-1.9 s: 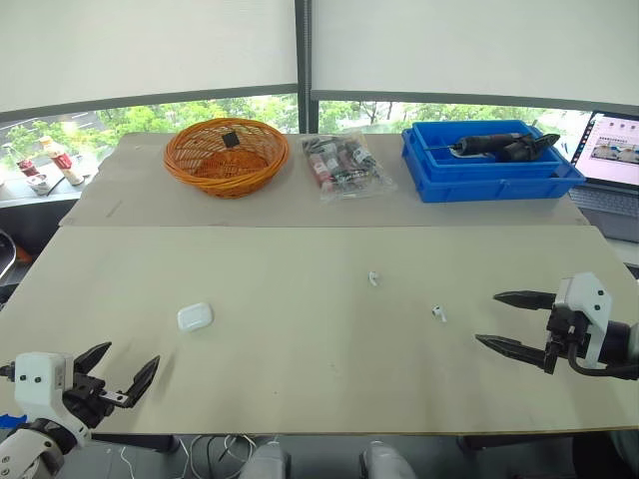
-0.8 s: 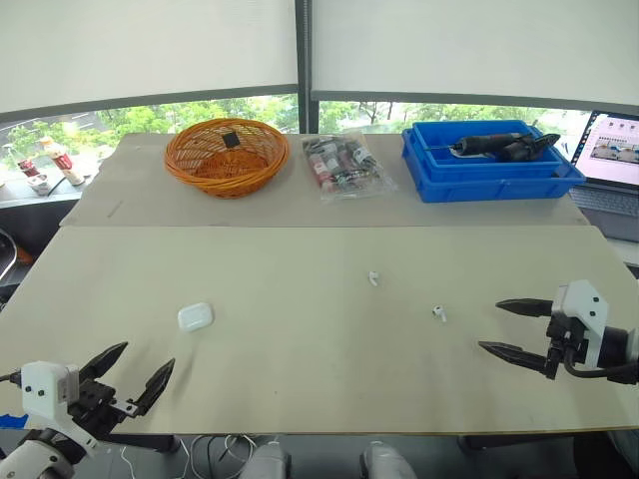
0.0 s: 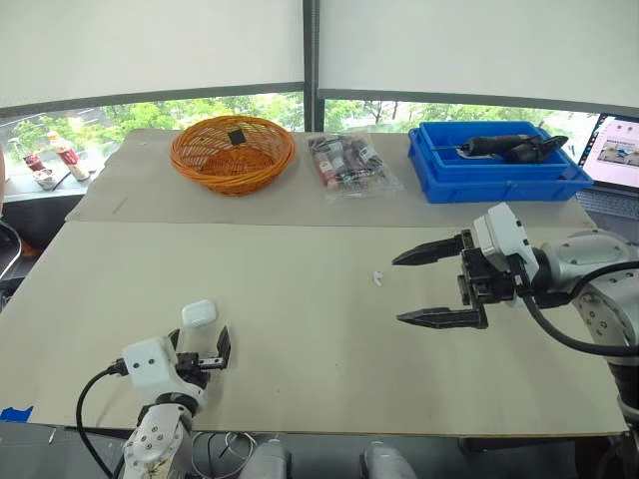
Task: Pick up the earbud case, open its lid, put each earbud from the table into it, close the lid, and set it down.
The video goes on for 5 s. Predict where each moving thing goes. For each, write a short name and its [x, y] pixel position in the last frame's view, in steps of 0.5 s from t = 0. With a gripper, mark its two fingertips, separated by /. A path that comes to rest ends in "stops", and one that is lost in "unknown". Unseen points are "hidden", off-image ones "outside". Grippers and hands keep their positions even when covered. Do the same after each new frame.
white earbud case: [197, 315] [202, 312] [200, 311] [247, 312] [311, 316] [336, 316] [338, 316] [348, 322] [360, 329] [354, 332] [347, 335]
left gripper: [180, 328]/[226, 325] [177, 322]/[220, 316] [180, 316]/[218, 312] [232, 307]/[262, 320] [303, 300]/[321, 333] [332, 297]/[344, 337] [334, 291]/[347, 339] [336, 295]/[349, 345] [338, 308]/[350, 349] [341, 317]/[350, 348] [343, 327]/[350, 347]
right gripper: [391, 262]/[396, 317] [388, 263]/[393, 317] [389, 268]/[393, 323] [397, 282]/[395, 331] [374, 301]/[361, 333] [353, 313]/[335, 330] [351, 316]/[333, 331] [359, 319]/[347, 337] [371, 318]/[367, 342] [374, 310]/[373, 342] [377, 301]/[379, 342]

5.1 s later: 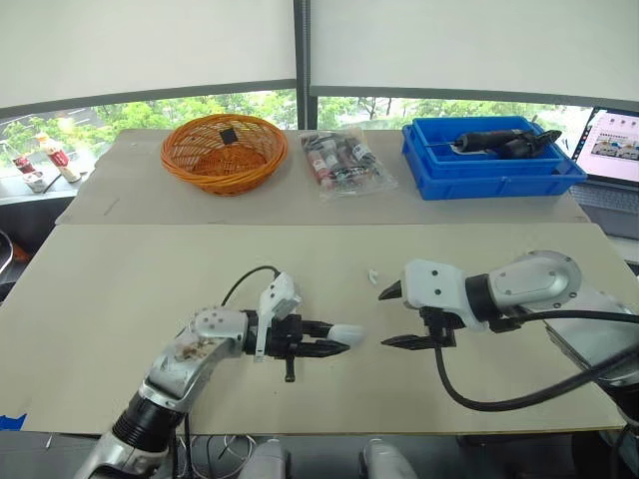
white earbud case: [345, 336] [354, 336] [352, 339] [329, 313] [287, 272] [279, 272] [278, 275] [279, 276] [282, 277] [283, 285] [284, 294]
white earbud: [374, 278] [374, 278] [374, 278] [374, 278] [374, 278] [374, 278] [374, 278] [370, 281] [364, 285] [414, 330] [472, 375]
left gripper: [343, 329]/[350, 347] [350, 328]/[357, 347] [348, 334]/[355, 353] [325, 313]/[334, 328] [285, 276]/[297, 285] [277, 277]/[289, 284] [277, 279]/[289, 286] [278, 280]/[290, 287] [280, 282]/[292, 289] [281, 289]/[293, 297] [281, 298]/[294, 306]
right gripper: [378, 298]/[380, 342] [362, 304]/[364, 350] [359, 297]/[359, 342] [389, 295]/[381, 338] [466, 324]/[445, 358] [499, 331]/[466, 352] [422, 280]/[383, 295] [392, 274]/[360, 288] [374, 279]/[351, 294] [412, 325]/[404, 339] [460, 368]/[465, 384]

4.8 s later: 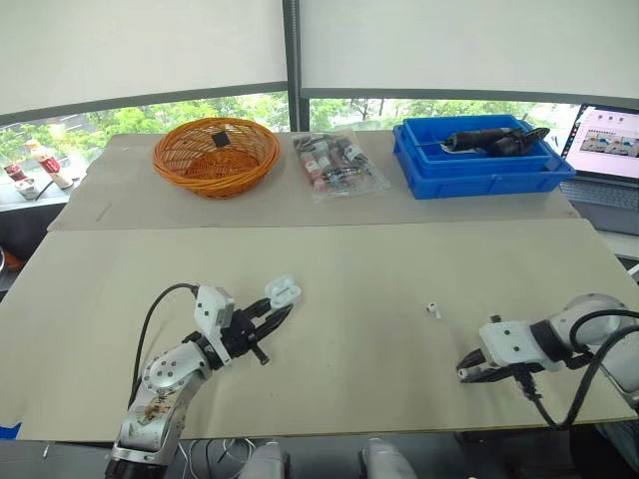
white earbud case: [284, 292] [284, 297] [285, 300] [291, 303] [291, 304] [295, 293] [301, 278] [301, 283] [301, 288] [300, 292] [299, 296]
white earbud: [467, 373] [478, 377] [482, 377] [483, 377] [482, 377] [423, 324] [356, 262] [402, 309] [448, 355] [475, 384] [474, 385]
left gripper: [281, 296]/[294, 304] [282, 301]/[295, 309] [283, 304]/[295, 312] [288, 308]/[301, 316] [288, 308]/[301, 316] [293, 297]/[306, 305] [299, 282]/[312, 290] [299, 287]/[312, 295] [298, 292]/[311, 300] [297, 296]/[310, 305] [296, 301]/[309, 309]
right gripper: [456, 368]/[460, 381] [464, 367]/[473, 388] [471, 355]/[483, 388] [472, 356]/[479, 393] [474, 368]/[478, 387] [421, 319]/[418, 330] [358, 257]/[349, 267] [399, 304]/[395, 316] [440, 351]/[442, 364] [466, 376]/[473, 395] [467, 369]/[481, 398]

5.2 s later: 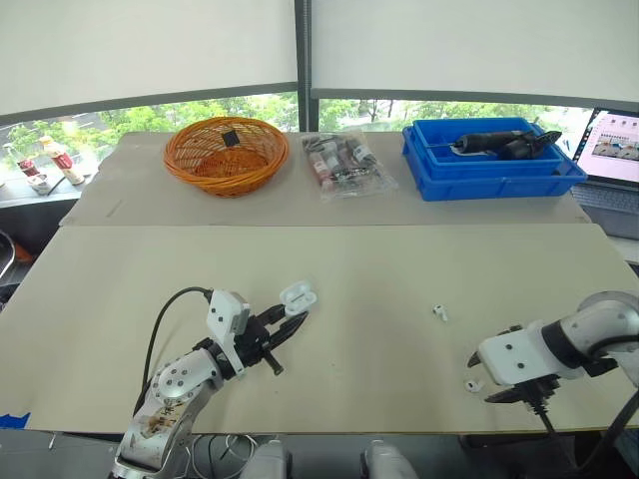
white earbud case: [299, 298] [301, 300] [301, 300] [303, 301] [306, 301] [307, 301] [307, 301] [310, 293] [314, 266] [317, 249] [318, 250]
white earbud: [473, 386] [472, 386] [469, 386] [469, 384] [467, 380] hidden hidden [431, 337] [349, 274] [322, 243] [315, 256]
left gripper: [296, 303]/[309, 311] [299, 304]/[312, 312] [299, 304]/[312, 312] [302, 305]/[314, 313] [304, 305]/[317, 313] [305, 306]/[318, 314] [305, 306]/[318, 314] [307, 298]/[320, 306] [312, 271]/[326, 278] [315, 254]/[329, 263] [316, 255]/[329, 263]
right gripper: [467, 366]/[484, 400] [465, 367]/[479, 399] [464, 377]/[472, 393] [464, 378]/[470, 390] [461, 370]/[470, 388] [459, 368]/[468, 388] [459, 371]/[466, 386] [424, 331]/[427, 344] [351, 269]/[344, 279] [327, 240]/[316, 244] [317, 246]/[305, 250]

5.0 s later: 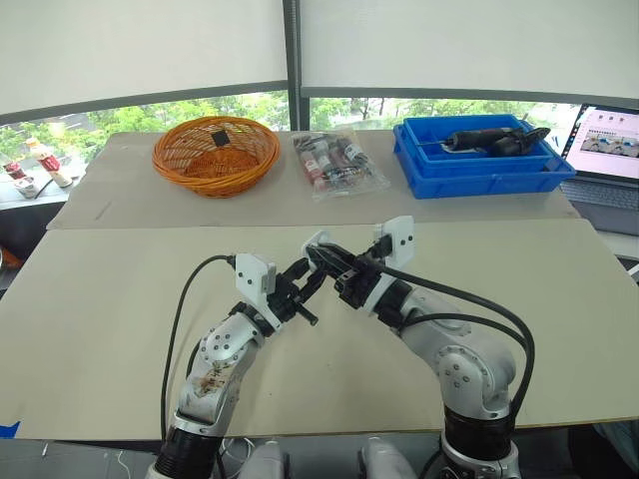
white earbud case: [318, 249] [318, 250] [311, 256] [305, 261] [305, 262] [305, 264] [306, 267] [308, 274] stops
white earbud: [316, 255] [315, 258] [308, 264] [303, 269] [303, 270] [303, 272] [304, 275] [306, 282] stops
white earbud: hidden hidden hidden [439, 313] [439, 313] [439, 313] [440, 318] [444, 343] [490, 371] [504, 380] hidden
left gripper: [316, 254]/[329, 263] [316, 255]/[329, 263] [308, 260]/[322, 268] [302, 265]/[316, 272] [302, 266]/[316, 273] [302, 268]/[316, 275] [303, 271]/[317, 278] [305, 277]/[319, 284] stops
right gripper: [318, 245]/[307, 249] [316, 246]/[290, 258] [410, 292]/[384, 308] [498, 334]/[471, 354] [528, 343]/[489, 364] [490, 319]/[454, 336] [457, 305]/[427, 318] [446, 335]/[436, 348] [481, 366]/[485, 379] [483, 364]/[499, 393] [477, 364]/[498, 396]

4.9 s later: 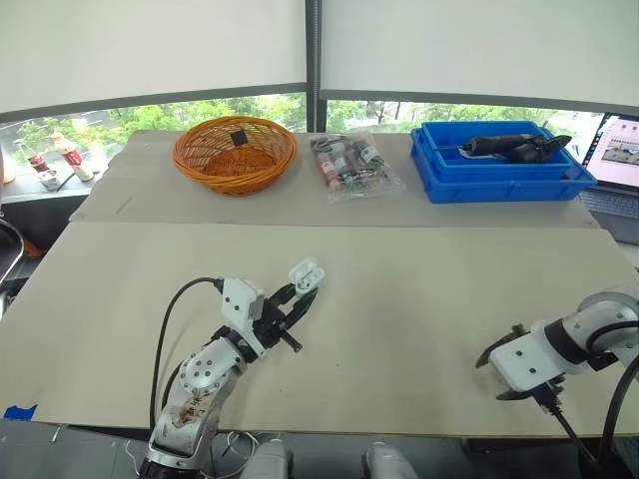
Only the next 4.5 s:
white earbud case: [307, 275] [309, 275] [309, 275] [309, 275] [312, 270] [329, 262] [330, 264] [339, 274] [359, 299] [379, 324]
white earbud: [305, 283] [307, 283] [307, 283] [307, 283] [310, 278] [326, 270] [327, 272] [335, 282] [353, 306] [371, 329]
white earbud: hidden hidden hidden hidden [410, 292] [347, 238] [342, 252] [348, 271] [368, 300] [388, 329]
left gripper: [304, 279]/[318, 286] [306, 279]/[321, 286] [306, 279]/[321, 286] [306, 279]/[321, 286] [309, 274]/[323, 280] [326, 267]/[341, 274] [327, 269]/[342, 276] [335, 279]/[349, 288] [354, 301]/[366, 316] [373, 324]/[383, 343]
right gripper: [475, 366]/[495, 398] [486, 356]/[509, 388] [483, 357]/[507, 386] [482, 361]/[493, 375] [408, 285]/[405, 300] [351, 233]/[338, 242] [347, 244]/[336, 254] [356, 254]/[347, 265] [386, 263]/[379, 273] [415, 272]/[410, 281]

